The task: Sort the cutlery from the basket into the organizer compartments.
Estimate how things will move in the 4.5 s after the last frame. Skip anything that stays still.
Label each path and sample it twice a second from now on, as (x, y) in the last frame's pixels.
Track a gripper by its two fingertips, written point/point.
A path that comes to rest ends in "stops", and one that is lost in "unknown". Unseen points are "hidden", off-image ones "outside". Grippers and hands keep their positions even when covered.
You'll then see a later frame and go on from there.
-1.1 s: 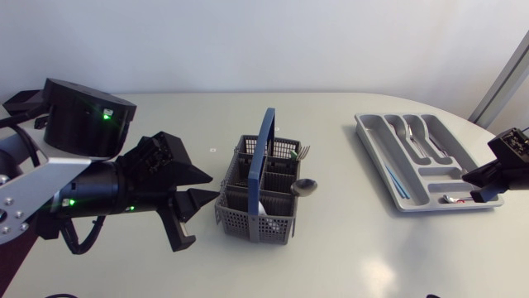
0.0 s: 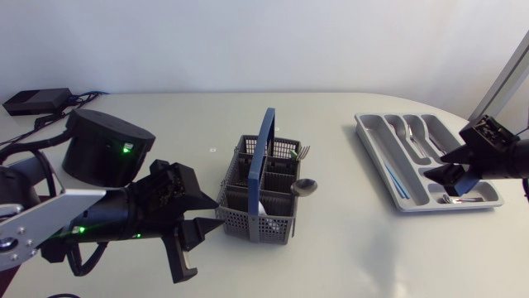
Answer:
robot's left gripper: (217, 213)/(222, 230) (216, 217)/(221, 234) (220, 222)/(224, 235) (231, 230)/(232, 231) (220, 210)/(220, 210) (211, 188)/(211, 188) (191, 179)/(193, 183) (202, 197)/(205, 204) (205, 203)/(208, 210) (208, 206)/(211, 214)
robot's right gripper: (419, 177)/(437, 162) (344, 162)/(353, 144) (317, 138)/(322, 133) (294, 150)/(294, 149) (305, 162)/(305, 162) (314, 188)/(314, 188) (328, 177)/(337, 168) (293, 195)/(306, 179) (279, 194)/(289, 182) (281, 188)/(281, 187)

